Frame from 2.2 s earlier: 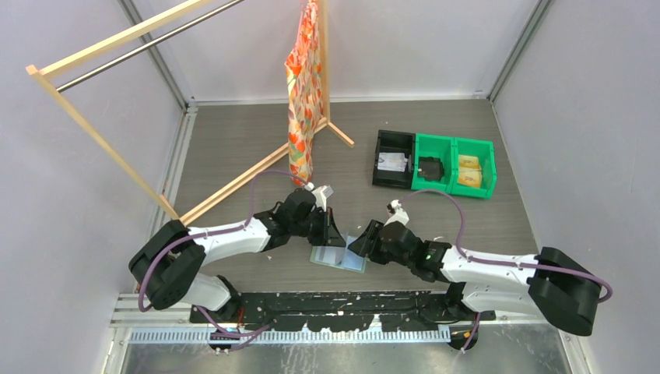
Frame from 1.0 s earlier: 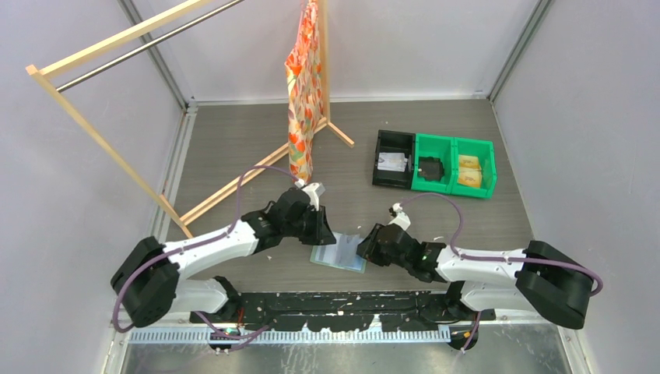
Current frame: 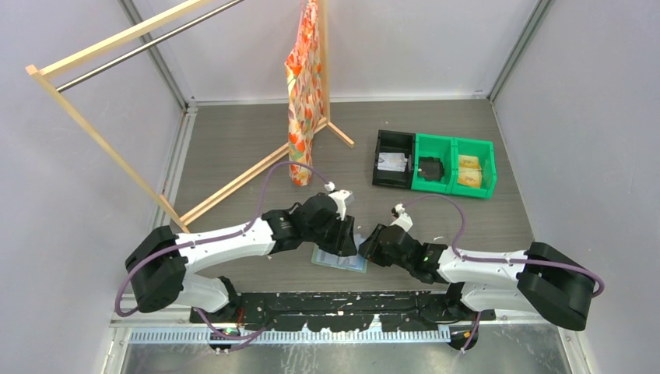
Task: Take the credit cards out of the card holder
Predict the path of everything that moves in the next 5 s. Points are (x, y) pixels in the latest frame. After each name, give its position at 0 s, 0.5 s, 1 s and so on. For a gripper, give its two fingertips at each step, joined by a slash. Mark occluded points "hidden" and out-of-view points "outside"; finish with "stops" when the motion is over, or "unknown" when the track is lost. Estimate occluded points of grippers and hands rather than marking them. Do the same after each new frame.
robot's left gripper: (346, 247)/(356, 251) (333, 247)/(343, 251) (326, 247)/(334, 249) (321, 247)/(329, 248) (318, 236)/(326, 236) (320, 247)/(326, 248) stops
robot's right gripper: (356, 249)/(362, 252) (354, 248)/(360, 250) (347, 245)/(353, 247) (343, 244)/(350, 246) (342, 244)/(349, 247) (341, 244)/(348, 247) (338, 245)/(345, 249) (340, 246)/(343, 249) (346, 245)/(346, 245) (356, 249)/(356, 249) (360, 251)/(362, 253)

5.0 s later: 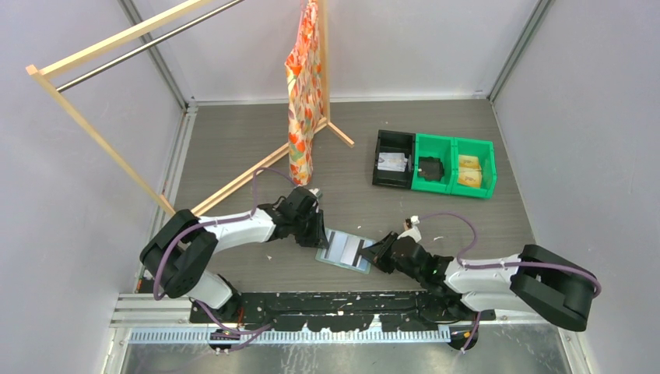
pale green card holder with blue sleeves: (344, 251) (344, 251) (344, 251) (344, 251) (345, 251) (345, 251) (342, 252) (338, 253) (335, 253) (331, 254) (328, 254)
silver credit card with black stripe: (352, 251) (348, 249) (357, 253) (375, 246) (378, 230) hidden hidden (390, 164) stops
silver credit card with black stripe: hidden hidden (336, 247) (336, 247) (336, 247) (336, 247) (333, 248) (330, 249) (326, 251) (323, 252) (319, 253)
robot's left gripper: (323, 247)/(328, 247) (323, 247)/(328, 247) (323, 247)/(328, 247) (324, 247)/(328, 247) (323, 246)/(327, 246) (323, 246)/(327, 245) (322, 246)/(327, 246) (318, 247)/(322, 247) (308, 252)/(312, 252) (303, 254)/(307, 254) (295, 257)/(300, 257)
robot's right gripper: (360, 251)/(361, 253) (354, 249)/(356, 251) (364, 253)/(364, 253) (380, 251)/(380, 251) (389, 220)/(389, 220) (406, 204)/(407, 205) (411, 178)/(412, 178) (399, 166)/(399, 166) (390, 163)/(390, 163) (390, 166)/(391, 166) (392, 160)/(392, 166)

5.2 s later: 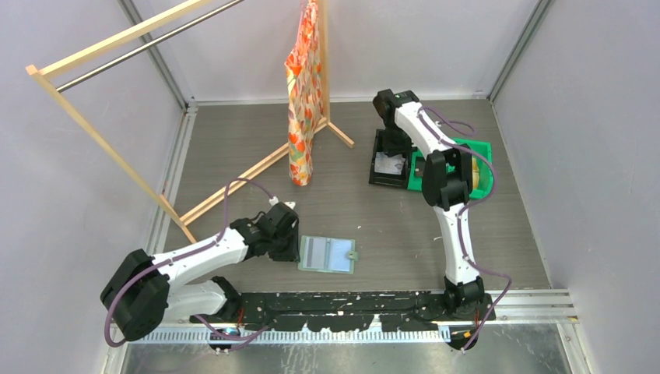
robot's left gripper: (294, 258)/(299, 258) (293, 252)/(299, 252) (297, 245)/(304, 244) (293, 255)/(302, 253) (302, 253)/(311, 249) (309, 251)/(311, 250) (311, 246)/(312, 246) stops
robot's right gripper: (390, 149)/(390, 158) (391, 138)/(397, 148) (330, 217)/(341, 219) (327, 241)/(331, 242) (331, 246)/(332, 247) (330, 246)/(331, 246) (336, 248)/(341, 249) (335, 247)/(345, 250) (319, 246)/(330, 247) stops

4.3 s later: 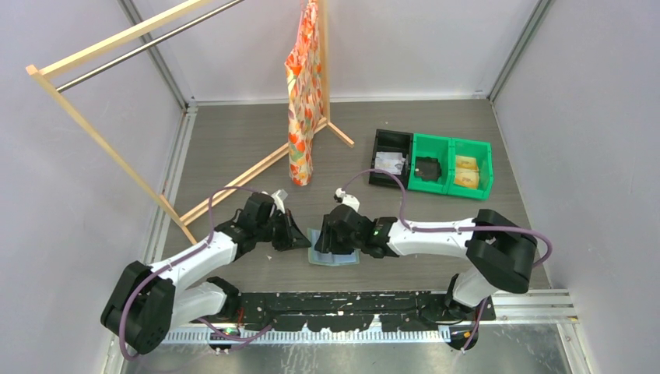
robot's right gripper: (317, 247)/(328, 248) (322, 248)/(334, 248) (317, 250)/(329, 249) (314, 252)/(327, 250) (320, 249)/(332, 248) (332, 247)/(344, 246) (345, 240)/(358, 240) (319, 240)/(332, 240) (325, 248)/(336, 248) stops

